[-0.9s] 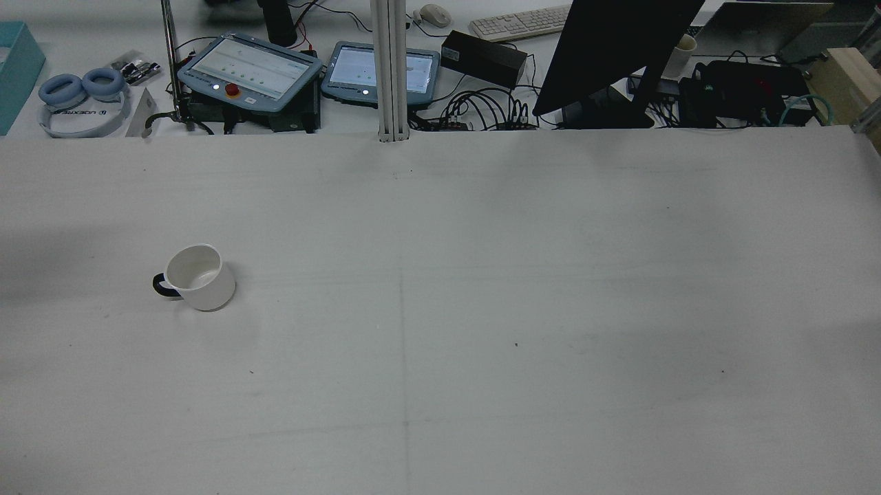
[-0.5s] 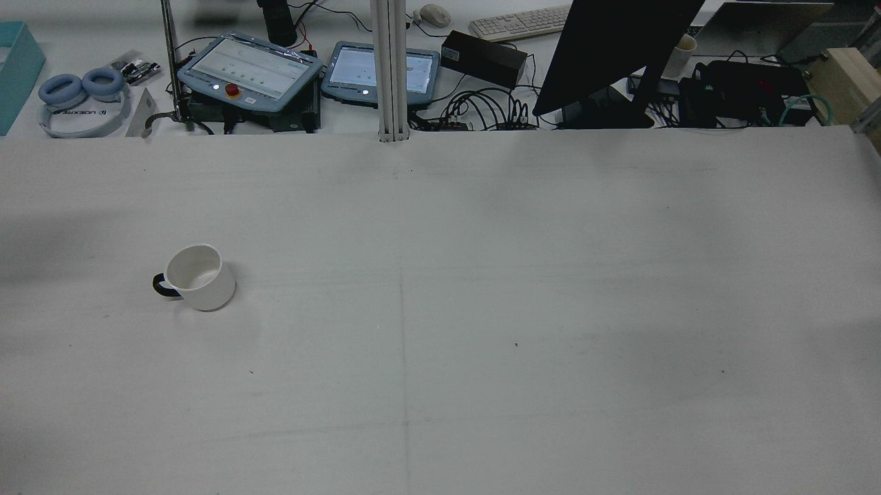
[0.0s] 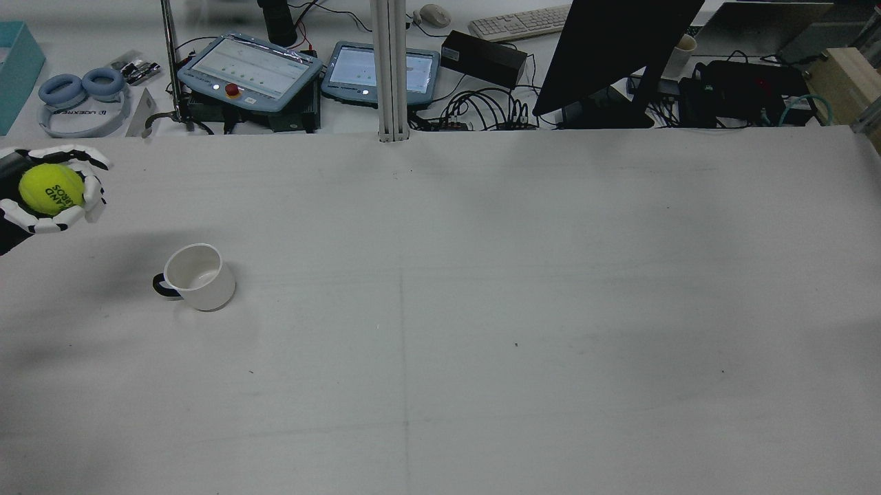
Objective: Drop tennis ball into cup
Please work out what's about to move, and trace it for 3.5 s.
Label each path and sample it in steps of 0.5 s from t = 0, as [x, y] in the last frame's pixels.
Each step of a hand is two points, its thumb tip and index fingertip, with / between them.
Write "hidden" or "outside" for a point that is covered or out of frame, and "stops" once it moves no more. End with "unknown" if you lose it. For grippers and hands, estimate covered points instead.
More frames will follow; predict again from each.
yellow tennis ball: [52, 190] [153, 219] [161, 225] [164, 226] [162, 227] [176, 245] [190, 264] [198, 275]
robot hand: [83, 209]/[109, 168] [178, 238]/[207, 200] [188, 242]/[224, 196] [189, 245]/[226, 191] [189, 246]/[223, 190] [164, 220]/[195, 164] [139, 193]/[168, 138] [124, 177]/[151, 122]

